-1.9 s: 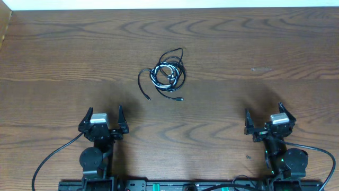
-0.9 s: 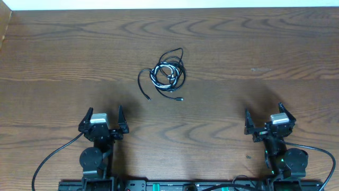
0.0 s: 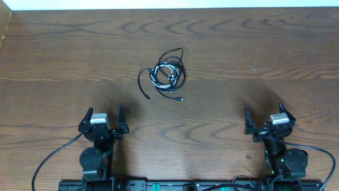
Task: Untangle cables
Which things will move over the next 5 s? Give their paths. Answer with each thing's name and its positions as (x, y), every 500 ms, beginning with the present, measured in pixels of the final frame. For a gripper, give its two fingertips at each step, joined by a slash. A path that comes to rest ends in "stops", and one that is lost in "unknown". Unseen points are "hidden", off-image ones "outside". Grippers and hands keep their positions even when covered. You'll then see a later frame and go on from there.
robot's left gripper: (94, 109)/(121, 107) (94, 109)/(121, 107) (94, 109)/(121, 107) (94, 109)/(121, 107) (94, 109)/(121, 107) (94, 109)/(121, 107) (100, 107)/(126, 108) (106, 98)/(133, 103) (115, 81)/(140, 87) (124, 61)/(147, 65) (145, 54)/(167, 59)
robot's right gripper: (247, 109)/(276, 103) (247, 109)/(276, 103) (247, 109)/(276, 103) (247, 109)/(276, 103) (247, 109)/(276, 103) (247, 109)/(277, 103) (244, 109)/(274, 101) (243, 109)/(273, 99) (239, 92)/(267, 78) (234, 73)/(252, 58) (235, 69)/(254, 59)

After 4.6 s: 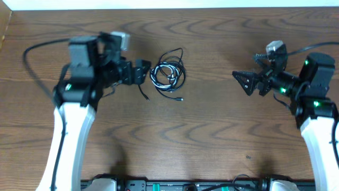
black cable: (166, 75) (166, 75) (166, 75) (168, 74) (169, 74) (171, 73) (168, 72) (166, 73) (165, 76) (166, 78) (177, 75)
white cable: (166, 75) (166, 75) (166, 75) (168, 73) (169, 71) (171, 70) (169, 70) (167, 71) (167, 74) (168, 77) (180, 74)
robot's left gripper: (129, 59)/(153, 63) (147, 55)/(169, 60) (155, 55)/(175, 60) (161, 65)/(177, 67) (169, 63)/(170, 63) (171, 40)/(172, 40) (172, 39)/(173, 39) (172, 39)/(173, 39) (172, 42)/(173, 42) (173, 42)/(174, 42) (162, 39)/(164, 38)
robot's right gripper: (233, 72)/(250, 58) (236, 69)/(254, 59) (236, 67)/(255, 60) (236, 67)/(255, 60) (236, 67)/(254, 61) (219, 60)/(235, 57) (206, 64)/(218, 68) (193, 72)/(204, 75) (180, 68)/(189, 70) (177, 73)/(183, 74) (198, 74)/(198, 74)

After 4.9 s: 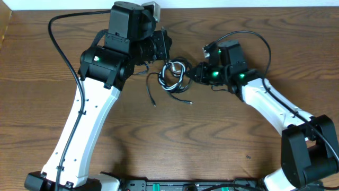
black cable: (172, 78) (197, 64) (183, 64) (182, 73) (180, 81) (179, 90) (179, 90) (185, 86) (191, 81) (195, 82) (203, 88)
white cable: (173, 75) (209, 71) (203, 71) (199, 75) (196, 80) (192, 84) (193, 84) (194, 74) (195, 64) (198, 64) (201, 62)
robot's left gripper: (168, 41)/(169, 40) (132, 29)/(133, 28) (95, 25)/(96, 24) (101, 40)/(104, 38) (128, 66)/(152, 60) (155, 70)/(175, 69) (170, 76)/(187, 76) (177, 79)/(178, 80) (182, 64)/(183, 64) (191, 60)/(192, 60) (197, 59)/(198, 59)
robot's right gripper: (189, 74)/(189, 74) (230, 76)/(230, 76) (236, 82)/(236, 82) (234, 85)/(234, 85) (221, 83)/(221, 83) (217, 81)/(230, 85) (217, 81)/(230, 85) (217, 81)/(230, 85) (212, 62)/(224, 62) (197, 65)/(206, 63) (196, 57)/(206, 58)

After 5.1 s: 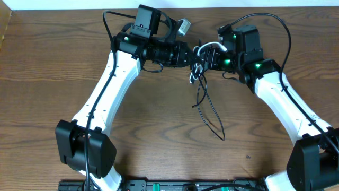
black cable: (205, 89) (208, 83) (210, 83) (209, 81) (211, 88) (211, 89) (212, 89) (213, 89) (215, 90) (212, 90) (207, 91)
white cable: (201, 61) (202, 58) (198, 59) (201, 60) (203, 71) (203, 71) (203, 71) (204, 72) (206, 72) (204, 73) (197, 76)
robot's left gripper: (198, 60)/(198, 60) (199, 57)/(199, 57) (203, 47)/(204, 47) (182, 20)/(182, 19) (170, 35)/(170, 35) (175, 64)/(177, 63) (177, 61)/(183, 59) (193, 64)/(200, 62) (197, 63)/(204, 62) (201, 71)/(202, 71) (186, 76)/(187, 75)
robot's right gripper: (194, 56)/(205, 57) (191, 55)/(201, 57) (188, 64)/(193, 65) (205, 73)/(205, 73) (207, 78)/(207, 78) (206, 79)/(206, 79) (206, 79)/(206, 79) (207, 79)/(207, 79) (206, 79)/(207, 79) (206, 79)/(206, 79) (216, 72)/(224, 75)

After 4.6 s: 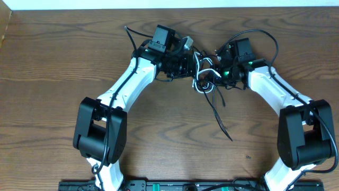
black cable: (211, 90) (205, 92) (199, 93) (200, 95) (200, 96) (199, 97) (196, 100) (193, 103) (190, 104) (192, 101) (195, 94)
white cable: (204, 74) (195, 77) (187, 80) (190, 83) (190, 83) (189, 85) (186, 86) (183, 88) (181, 88) (182, 85) (186, 82)
robot's left gripper: (199, 72)/(200, 72) (180, 76)/(181, 76) (179, 73)/(180, 73) (187, 76)/(188, 76) (187, 76)/(188, 76) (188, 75)/(188, 75) (188, 75)/(189, 76) (189, 76)/(190, 77) (187, 74)/(188, 74) (187, 72)/(188, 72) (186, 71)/(187, 71)
robot's right gripper: (206, 78)/(206, 78) (224, 71)/(233, 75) (223, 61)/(230, 62) (211, 60)/(216, 59) (189, 58)/(198, 60) (186, 61)/(197, 65) (188, 66)/(198, 70) (192, 69)/(200, 72) (191, 71)/(200, 74) (188, 71)/(196, 74) (194, 76)/(194, 76)

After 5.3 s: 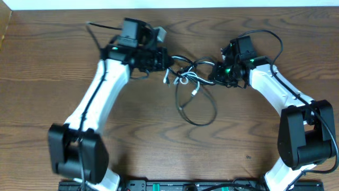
black cable: (194, 85) (202, 92) (207, 94) (210, 89) (210, 97) (208, 96) (208, 95) (208, 95) (208, 95) (199, 95) (187, 92)
white cable: (189, 75) (212, 86) (213, 85) (214, 78) (212, 85) (207, 88) (207, 88) (207, 88) (207, 88) (198, 85) (185, 81)
robot's left gripper: (171, 61)/(171, 61) (127, 40)/(128, 40) (113, 42)/(114, 41) (154, 59)/(156, 58) (169, 69)/(177, 70) (186, 79)/(194, 82) (197, 83)/(207, 87) (195, 83)/(206, 88) (200, 83)/(209, 90) (200, 84)/(200, 84) (168, 59)/(169, 59)
robot's right gripper: (211, 79)/(211, 79) (229, 85)/(229, 85) (228, 86)/(228, 86) (219, 70)/(219, 70) (218, 83)/(218, 83) (218, 94)/(232, 96) stops

